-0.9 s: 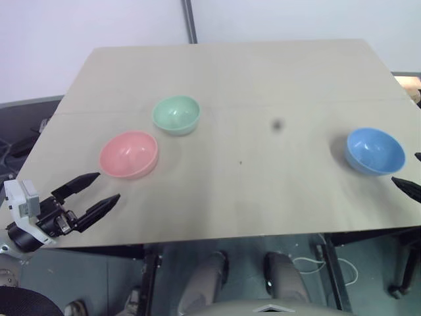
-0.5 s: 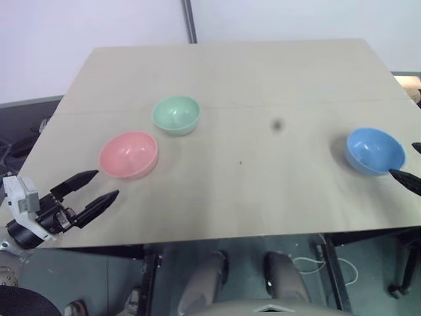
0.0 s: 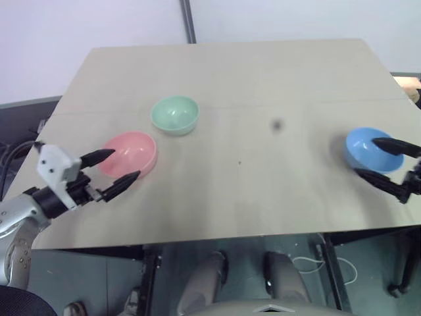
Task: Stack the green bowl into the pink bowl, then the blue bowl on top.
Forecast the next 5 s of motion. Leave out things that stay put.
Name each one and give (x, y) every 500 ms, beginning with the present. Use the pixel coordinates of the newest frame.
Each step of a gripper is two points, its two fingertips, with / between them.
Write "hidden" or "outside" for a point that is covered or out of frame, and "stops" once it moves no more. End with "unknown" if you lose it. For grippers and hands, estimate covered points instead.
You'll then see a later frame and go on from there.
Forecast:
pink bowl: (129, 155) (129, 155) (140, 149) (225, 149) (245, 150) stops
green bowl: (176, 115) (176, 115) (176, 115) (176, 115) (176, 115) (176, 115) (184, 112) (222, 97) (243, 133) (246, 144) (246, 145)
blue bowl: (374, 151) (374, 151) (374, 151) (374, 151) (374, 151) (374, 151) (374, 151) (374, 151) (374, 151) (374, 151) (341, 149)
left gripper: (115, 151)/(141, 172) (128, 159)/(142, 184) (145, 165)/(152, 172) (217, 164)/(221, 174) (226, 146)/(222, 174) (187, 120)/(185, 143) (185, 124)/(187, 132) (219, 117)/(224, 126) (244, 132)/(237, 159) (219, 116)/(225, 150) (198, 114)/(207, 150)
right gripper: (372, 140)/(354, 169) (294, 142)/(288, 182) (288, 136)/(283, 176) (305, 138)/(293, 176) (311, 142)/(297, 180) (310, 138)/(295, 175) (312, 136)/(296, 172) (319, 134)/(300, 169) (330, 140)/(309, 172) (351, 142)/(327, 164) (326, 145)/(307, 163)

